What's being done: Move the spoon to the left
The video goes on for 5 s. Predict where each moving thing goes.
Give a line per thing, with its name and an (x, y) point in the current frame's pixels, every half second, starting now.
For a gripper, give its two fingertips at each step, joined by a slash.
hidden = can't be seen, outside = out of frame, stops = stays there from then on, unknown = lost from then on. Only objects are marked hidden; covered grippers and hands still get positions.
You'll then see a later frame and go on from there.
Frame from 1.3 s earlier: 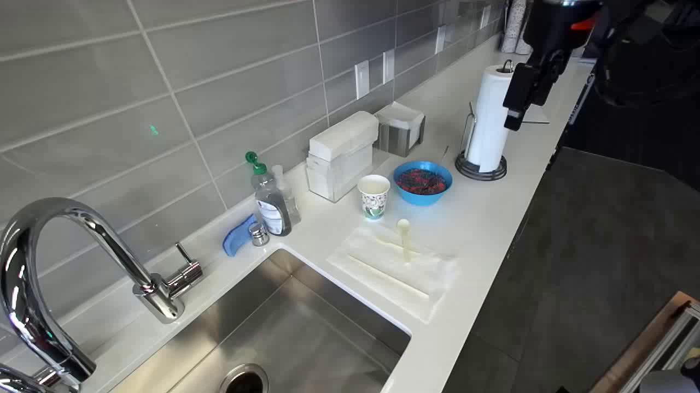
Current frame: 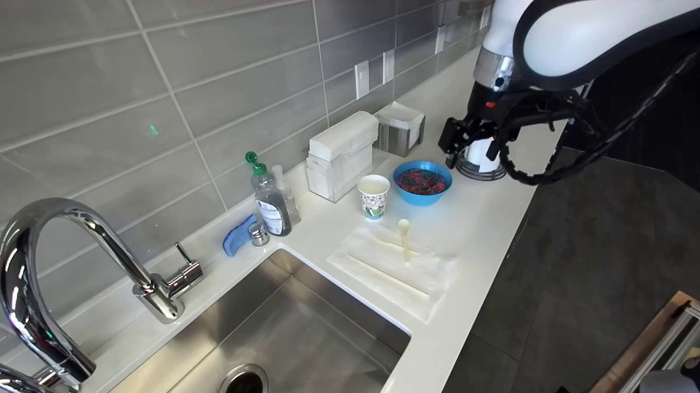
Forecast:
gripper: (489, 157)/(452, 165) (468, 199)/(430, 205) (458, 205)/(421, 209) (447, 225)/(412, 227) (437, 241)/(414, 241) (428, 237)/(405, 238) (415, 236)/(396, 237) (410, 236)/(396, 237) (402, 236)/(395, 236) (400, 228)/(393, 229) (403, 243)/(397, 246)

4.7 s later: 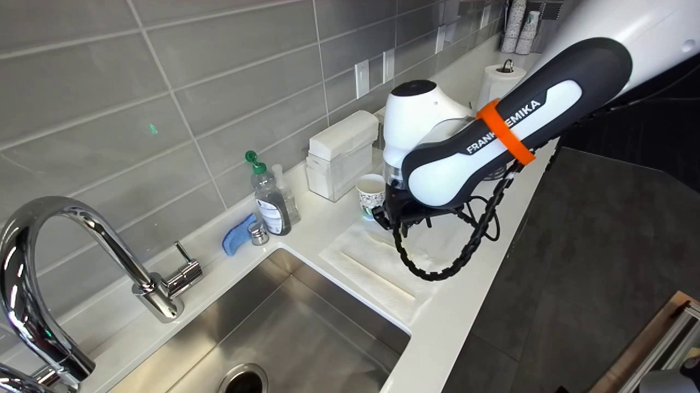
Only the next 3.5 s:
cream plastic spoon: (398, 242) (396, 246) (393, 250) (389, 254) (384, 258) stops
gripper: (403, 234)/(396, 235) (402, 243)/(397, 247) (387, 243)/(383, 248) (383, 251)/(380, 256) (381, 252)/(377, 257) (381, 235)/(365, 250) (419, 220)/(388, 236) (469, 208)/(432, 225)

